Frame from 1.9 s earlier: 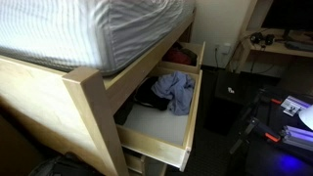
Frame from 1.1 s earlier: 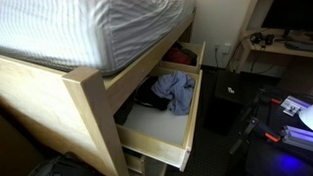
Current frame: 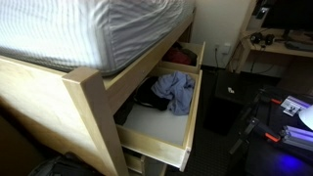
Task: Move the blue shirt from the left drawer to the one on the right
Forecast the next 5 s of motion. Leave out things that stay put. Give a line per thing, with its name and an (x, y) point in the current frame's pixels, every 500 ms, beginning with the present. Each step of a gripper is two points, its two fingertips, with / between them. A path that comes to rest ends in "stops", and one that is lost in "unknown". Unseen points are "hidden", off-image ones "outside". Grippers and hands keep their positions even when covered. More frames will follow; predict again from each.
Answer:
gripper: (254, 14)/(259, 17) (247, 45)/(253, 46) (250, 26)/(255, 30) (268, 20)/(276, 23) (269, 21)/(278, 23) (269, 21)/(278, 23) (267, 21)/(276, 23) (242, 21)/(248, 27) (239, 34)/(246, 40) (221, 44)/(224, 51) (212, 59)/(215, 66)

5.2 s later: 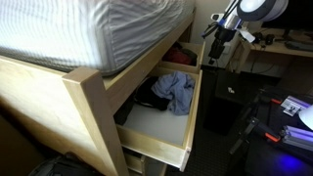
gripper: (209, 56)/(210, 63) (204, 61)/(204, 67) (212, 68)/(214, 74) (214, 60)/(216, 68) (214, 61)/(216, 69) (203, 63)/(205, 72) (204, 66)/(207, 74) (190, 66)/(191, 75) (191, 74)/(191, 81) (190, 80)/(191, 87) (185, 75)/(186, 82)

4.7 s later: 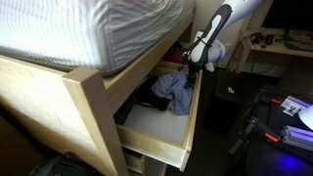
blue shirt: (176, 90) (176, 90) (176, 90) (176, 90) (176, 90) (176, 87) (177, 80) (182, 68) (195, 49) (214, 32) (254, 20)
gripper: (189, 80)/(189, 86) (184, 73)/(185, 82) (184, 75)/(185, 82) (185, 77)/(185, 79) (184, 77)/(184, 77) (176, 67)/(176, 67) (179, 45)/(179, 45) (193, 15)/(193, 15) outside outside outside

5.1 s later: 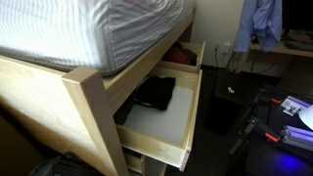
blue shirt: (259, 19) (218, 26) (209, 22) (212, 26) (205, 34) (206, 36) (206, 36) (198, 30) (186, 26) (187, 31) (188, 36)

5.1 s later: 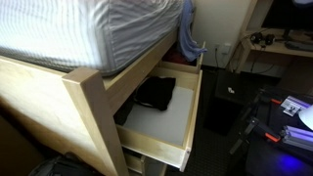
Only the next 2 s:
blue shirt: (188, 37) (187, 43) (186, 49) (187, 51) (187, 52)
gripper: outside (183, 7)/(183, 7) (189, 32)/(189, 32) (197, 35)/(197, 35) (197, 34)/(195, 33)

